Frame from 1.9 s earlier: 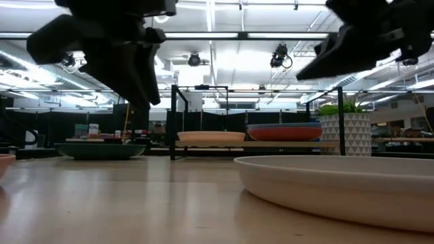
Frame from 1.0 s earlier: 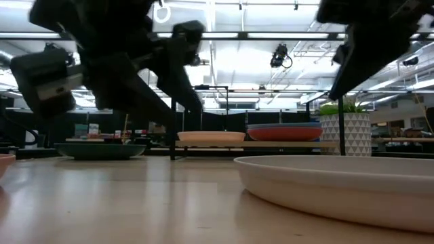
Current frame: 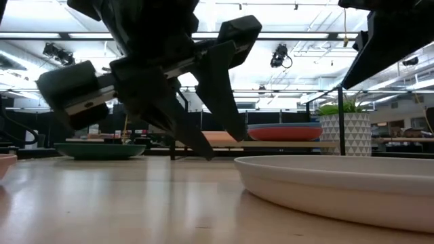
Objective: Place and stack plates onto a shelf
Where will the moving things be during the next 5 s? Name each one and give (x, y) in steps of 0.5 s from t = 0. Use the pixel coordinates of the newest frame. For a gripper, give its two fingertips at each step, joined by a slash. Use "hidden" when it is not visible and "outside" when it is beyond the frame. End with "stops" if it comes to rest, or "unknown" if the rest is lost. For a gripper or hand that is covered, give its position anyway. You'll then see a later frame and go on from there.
cream plate: (373, 190) (364, 191) (356, 192) (301, 145) (245, 108) (229, 108) (214, 113) (214, 115) (214, 119) (214, 124) (213, 128)
robot's left gripper: (241, 137)/(214, 153) (248, 160)/(218, 178) (237, 169)/(213, 182) (213, 156)/(213, 156) (200, 105)/(199, 105) (222, 104)/(221, 104) (223, 102)/(223, 102) (219, 111)/(219, 111) (207, 123)/(206, 123) (208, 122)/(207, 123) (215, 113)/(213, 116)
robot's right gripper: (347, 87)/(345, 89) (341, 85)/(339, 87) (341, 84)/(338, 86) (341, 85)/(338, 86) (336, 83)/(334, 84) (329, 78)/(328, 79) (322, 79)/(322, 78) (322, 106)/(323, 104) (320, 103)/(320, 101) (321, 106)/(321, 104) (322, 107)/(322, 105)

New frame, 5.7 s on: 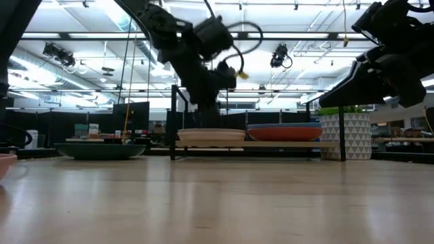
dark green plate: (100, 151) (100, 151) (100, 151) (100, 151) (100, 151) (100, 151) (101, 150) (105, 149) (106, 151) (114, 134) (124, 113)
robot's left gripper: (220, 117)/(220, 122) (214, 102)/(211, 101) (129, 121)/(124, 119) (108, 142)/(102, 145) (101, 147)/(99, 151) (106, 132)/(106, 138) (103, 144)/(103, 149) (100, 142)/(99, 147) (108, 141)/(108, 147) (100, 151)/(99, 154) (114, 131)/(114, 131)
robot's right gripper: (320, 104)/(320, 103) (321, 106)/(321, 104) (314, 106)/(314, 104) (299, 107)/(301, 104) (274, 106)/(274, 103) (276, 105)/(276, 104) (279, 111)/(279, 109) (279, 111)/(279, 110) (281, 111)/(280, 110) stops

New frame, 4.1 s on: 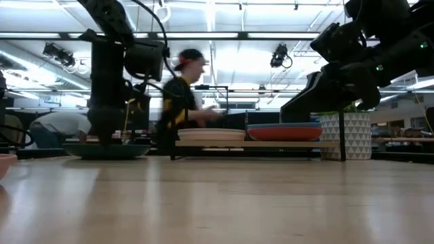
dark green plate: (106, 151) (116, 130) (126, 109) (169, 56) (221, 43) (244, 78) (269, 92) (275, 102) (279, 110) (283, 119) (283, 121)
robot's left gripper: (106, 143)/(106, 149) (99, 151)/(99, 154) (123, 113)/(123, 113) (173, 48)/(173, 48) (208, 43)/(208, 43) (235, 83)/(235, 83) (261, 93)/(260, 93) (264, 109)/(264, 109) (263, 109)/(263, 110) (258, 97)/(258, 101) (211, 92)/(211, 90)
robot's right gripper: (283, 111)/(281, 111) (283, 111)/(282, 110) (284, 112)/(282, 111) (286, 115)/(286, 114) (296, 85)/(294, 86) (313, 90)/(311, 90) (322, 94)/(320, 93) (326, 94)/(324, 93) (327, 94)/(325, 94) (326, 93)/(324, 93) (311, 89)/(310, 88)

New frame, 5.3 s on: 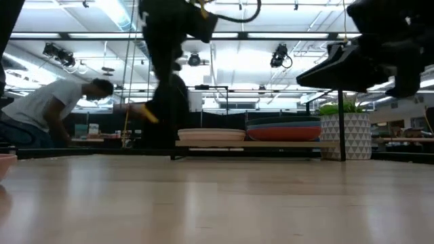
salmon pink plate: (3, 165) (3, 165) (3, 165) (3, 165) (3, 165) (3, 165) (4, 156) (7, 129) (10, 170) hidden (49, 91)
robot's left gripper: (166, 90)/(165, 87) (118, 81)/(118, 77) (50, 67)/(59, 48) (29, 66)/(39, 46) (30, 66)/(40, 47) outside outside outside outside outside outside
robot's right gripper: (299, 83)/(297, 81) (289, 88)/(286, 87) (294, 80)/(289, 79) (293, 84)/(288, 82) (295, 83)/(289, 81) (295, 83)/(289, 82) (291, 79)/(285, 78) (294, 77)/(288, 75) (294, 77)/(288, 76) (295, 78)/(289, 77) (298, 84)/(291, 83)

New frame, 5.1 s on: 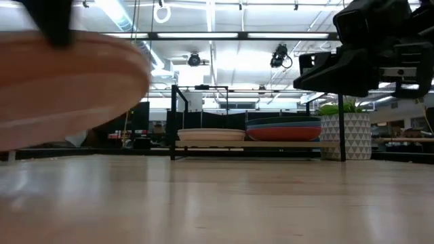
salmon pink plate: (49, 91) (179, 95) (232, 82) (218, 99) (207, 119) (208, 123) (210, 126) stops
robot's left gripper: (58, 49)/(59, 49) (196, 74)/(196, 73) (223, 69)/(223, 69) (209, 97)/(209, 97) (191, 117)/(191, 117) (201, 119)/(200, 120) (202, 113)/(200, 114) (195, 115)/(194, 116) (225, 85)/(225, 85) (203, 110)/(201, 110) (191, 106)/(188, 105)
robot's right gripper: (300, 85)/(293, 85) (326, 103)/(317, 103) (333, 118)/(326, 116) (324, 98)/(318, 98) (321, 99)/(317, 99) (322, 99)/(317, 99) (321, 100)/(317, 99) (323, 94)/(318, 94) (326, 91)/(321, 92) (335, 119)/(329, 119) (417, 130)/(401, 132)

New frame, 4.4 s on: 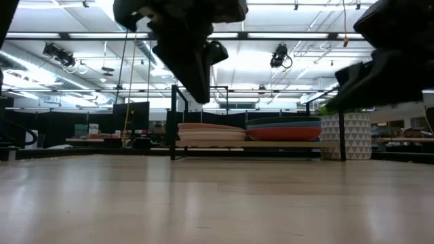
pale green plate: hidden hidden hidden hidden hidden hidden hidden hidden (407, 41) (385, 37) (363, 34)
robot's left gripper: (206, 102)/(204, 102) (199, 105)/(197, 105) (149, 127)/(144, 126) (207, 116)/(204, 117) (278, 68)/(275, 69) (285, 47)/(274, 51) (308, 88)/(295, 104) (349, 31)/(339, 51) outside/(353, 34) (363, 8)/(358, 21) (357, 13)/(352, 24)
robot's right gripper: (329, 103)/(323, 104) (394, 128)/(382, 129) outside outside outside outside outside outside (410, 99)/(408, 100) (394, 93)/(392, 95) (382, 73)/(375, 87)

